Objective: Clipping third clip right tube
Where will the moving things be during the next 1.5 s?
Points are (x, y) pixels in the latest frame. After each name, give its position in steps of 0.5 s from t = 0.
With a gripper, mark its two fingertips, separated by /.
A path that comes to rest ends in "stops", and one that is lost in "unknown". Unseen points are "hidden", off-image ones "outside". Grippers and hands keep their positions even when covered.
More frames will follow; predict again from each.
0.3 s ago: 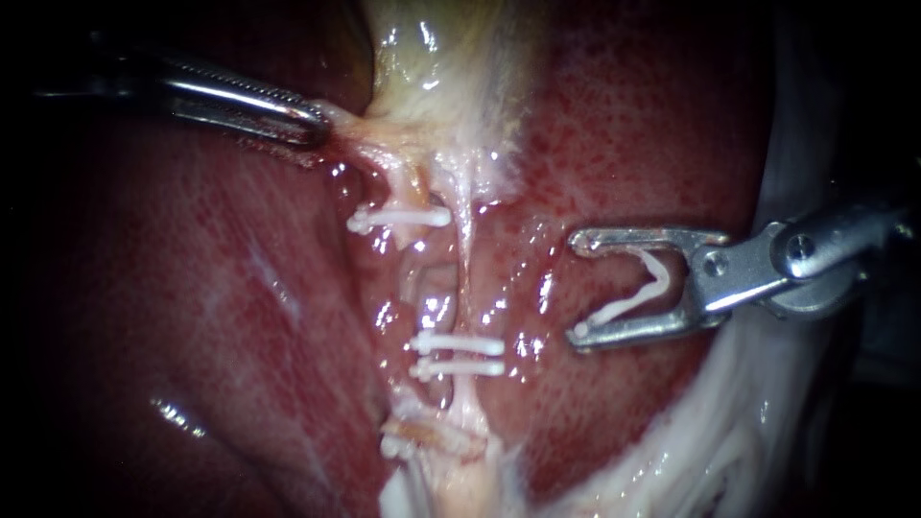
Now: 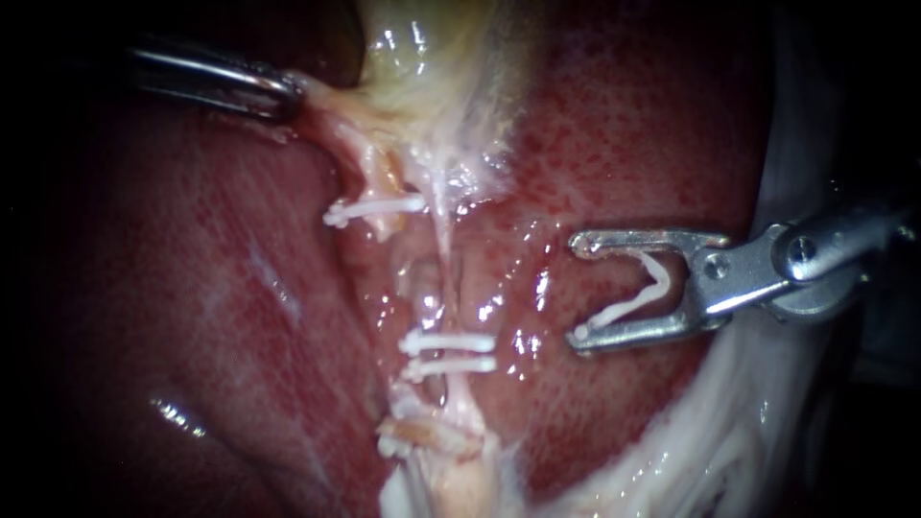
white surgical clip: (629, 283) (571, 288) (517, 269) (463, 250)
left gripper: (302, 86)/(294, 111) (273, 76)/(265, 102) stops
right gripper: (571, 243)/(571, 341) (517, 245)/(514, 342) (461, 230)/(456, 317) (405, 216)/(399, 291)

